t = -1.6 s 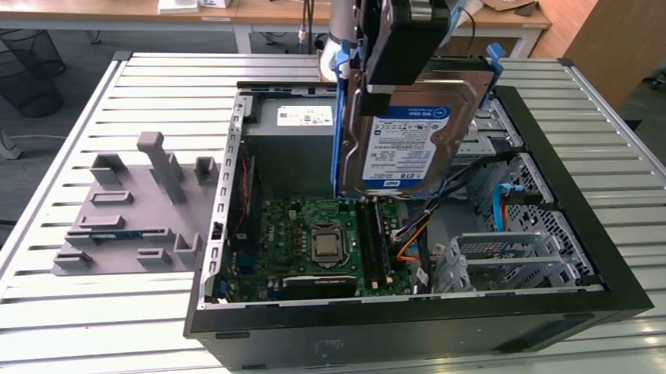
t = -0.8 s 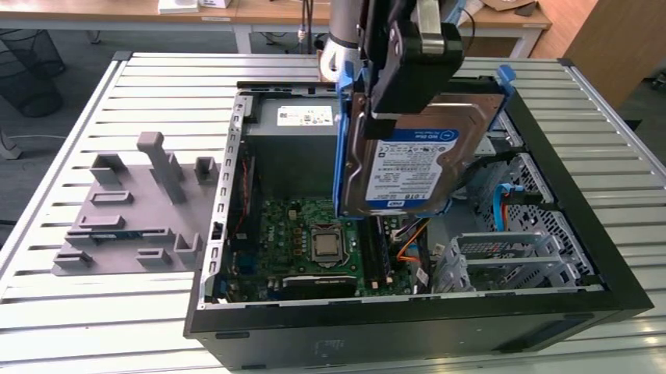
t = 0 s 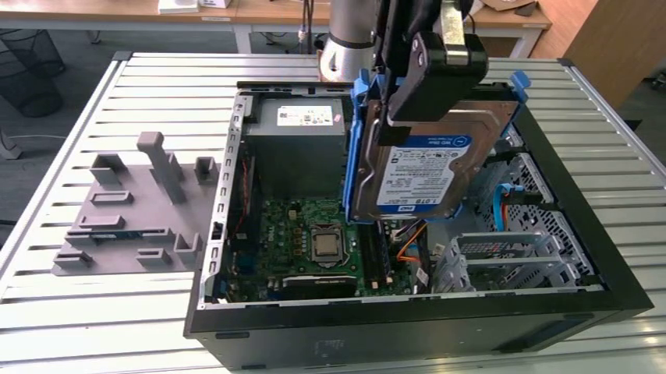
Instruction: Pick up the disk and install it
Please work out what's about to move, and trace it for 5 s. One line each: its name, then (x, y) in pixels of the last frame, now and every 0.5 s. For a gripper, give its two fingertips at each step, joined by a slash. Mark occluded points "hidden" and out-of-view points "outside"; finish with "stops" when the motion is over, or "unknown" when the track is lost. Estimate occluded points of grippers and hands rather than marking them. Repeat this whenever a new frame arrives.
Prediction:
hard drive in blue caddy: (428, 153) (432, 158) (437, 162) (441, 167) (452, 169) (465, 170) (477, 170) (483, 173) (493, 177) (510, 179) (515, 180)
black two-finger gripper: (392, 143)/(389, 124) (397, 150)/(393, 129) (401, 156)/(398, 135) (406, 162)/(402, 141) (419, 165)/(414, 144) (434, 167)/(428, 146) (449, 170)/(443, 148) (455, 175)/(449, 153) (467, 179)/(460, 157) (487, 181)/(479, 159) (493, 183)/(485, 161)

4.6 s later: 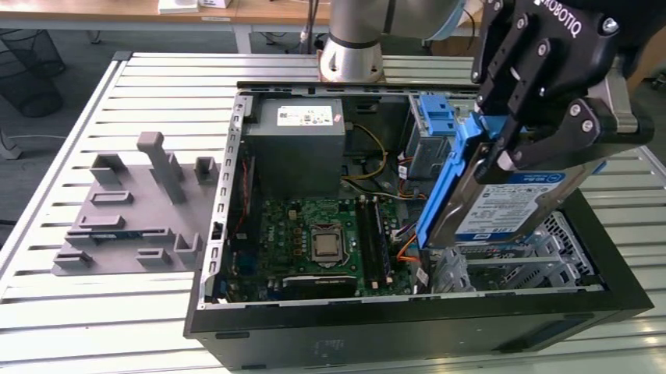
hard drive in blue caddy: (513, 180) (515, 181) (517, 181) (519, 182) (521, 183) (524, 184) (527, 185) (529, 186) (535, 186) (544, 186) (549, 187)
black two-finger gripper: (491, 182)/(483, 160) (493, 183)/(485, 161) (496, 184)/(487, 162) (498, 185)/(489, 163) (500, 186)/(492, 164) (504, 187)/(495, 165) (508, 188)/(499, 167) (510, 189)/(501, 167) (516, 189)/(507, 167) (529, 190)/(519, 168) (536, 191)/(526, 169)

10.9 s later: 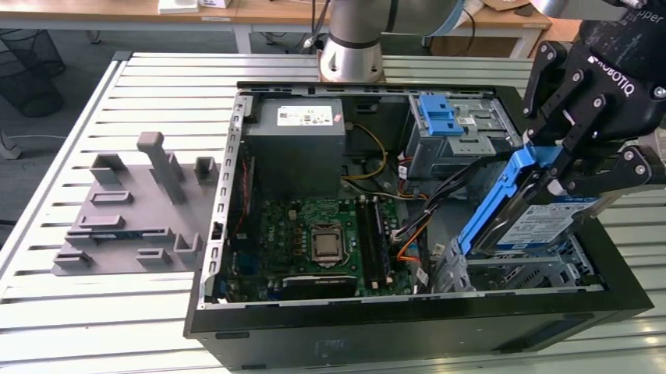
hard drive in blue caddy: (551, 198) (551, 198) (548, 201) (535, 216) (505, 251) (498, 258) stops
black two-finger gripper: (537, 203)/(527, 181) (537, 203)/(527, 181) (538, 204)/(526, 179) (537, 206)/(524, 177) (535, 209)/(519, 177) (532, 209)/(517, 181) (528, 209)/(516, 187) (524, 209)/(515, 192) (520, 208)/(514, 198) (518, 208)/(513, 202) (515, 211)/(510, 205)

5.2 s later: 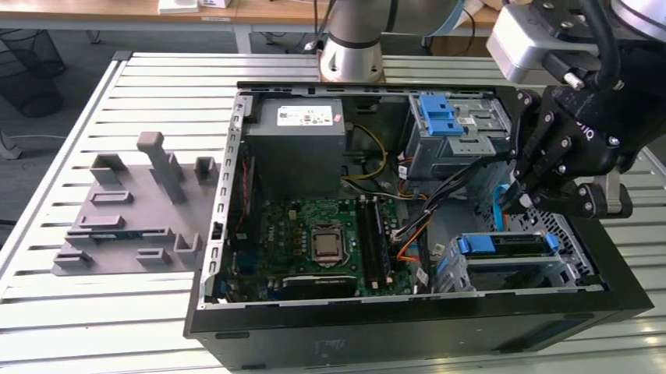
black two-finger gripper: (513, 213)/(509, 207) (510, 218)/(506, 212) (507, 222)/(503, 215) (507, 223)/(502, 216) (506, 223)/(502, 217) (506, 223)/(502, 217) (516, 223)/(511, 217) (526, 222)/(522, 216) (529, 222)/(525, 215) (533, 221)/(528, 215) (536, 221)/(532, 215)

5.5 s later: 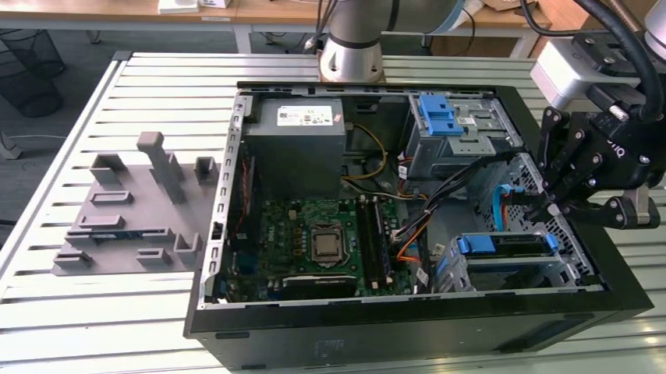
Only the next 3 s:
black two-finger gripper: (539, 220)/(535, 214) (542, 218)/(537, 212) (545, 216)/(540, 209) (544, 211)/(539, 205) (544, 209)/(538, 202) (542, 206)/(537, 200) (539, 202)/(533, 196)

